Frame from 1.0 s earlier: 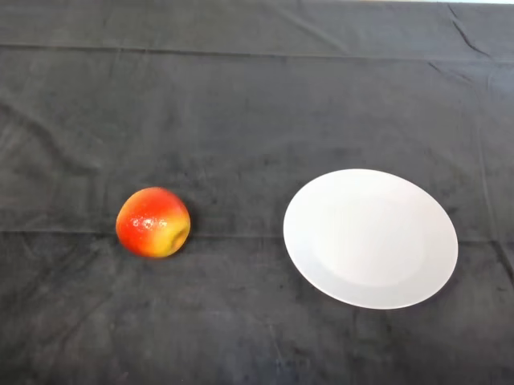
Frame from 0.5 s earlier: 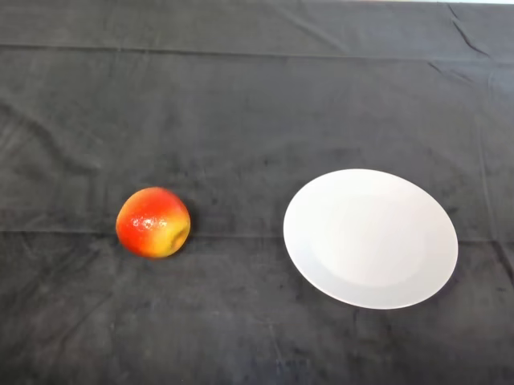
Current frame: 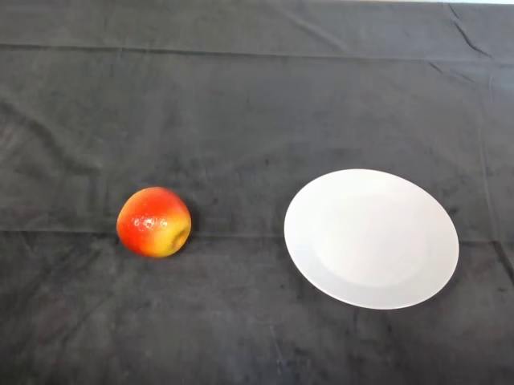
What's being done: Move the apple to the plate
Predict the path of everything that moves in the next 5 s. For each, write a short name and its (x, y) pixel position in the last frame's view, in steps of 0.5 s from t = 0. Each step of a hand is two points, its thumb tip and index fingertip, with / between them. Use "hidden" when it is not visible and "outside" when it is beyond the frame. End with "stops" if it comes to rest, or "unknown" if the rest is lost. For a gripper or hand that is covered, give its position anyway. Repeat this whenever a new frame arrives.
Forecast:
red and yellow apple: (153, 222) (153, 222) (153, 222) (153, 222) (153, 222) (158, 220) (159, 217) (165, 215) (212, 192) (263, 189) (306, 205)
black robot hand: outside outside (43, 253)/(0, 160) (104, 260)/(6, 148) (147, 265)/(66, 140) (180, 272)/(120, 138) (187, 259)/(181, 178) (193, 256)/(189, 178) (237, 237)/(240, 157) (279, 237)/(296, 156) (309, 254)/(347, 177)

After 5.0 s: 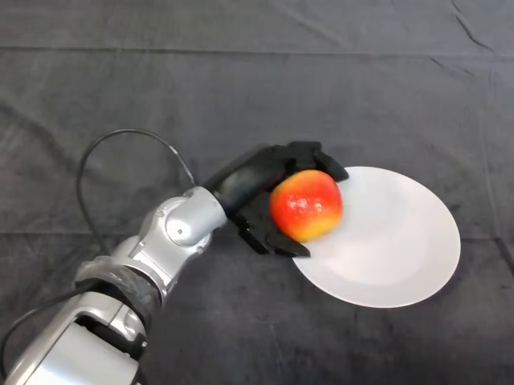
red and yellow apple: (306, 205) (344, 229) (345, 231) (348, 232) (339, 227) (341, 235) (345, 229) (339, 232) (345, 227) (339, 232) (341, 230)
black robot hand: (309, 254)/(347, 177) (333, 276)/(390, 209) (338, 280)/(407, 168) (317, 267)/(385, 151) (259, 243)/(312, 97) (218, 241)/(244, 88) (158, 237)/(139, 83) (96, 233)/(13, 103) (17, 195)/(0, 104) outside outside

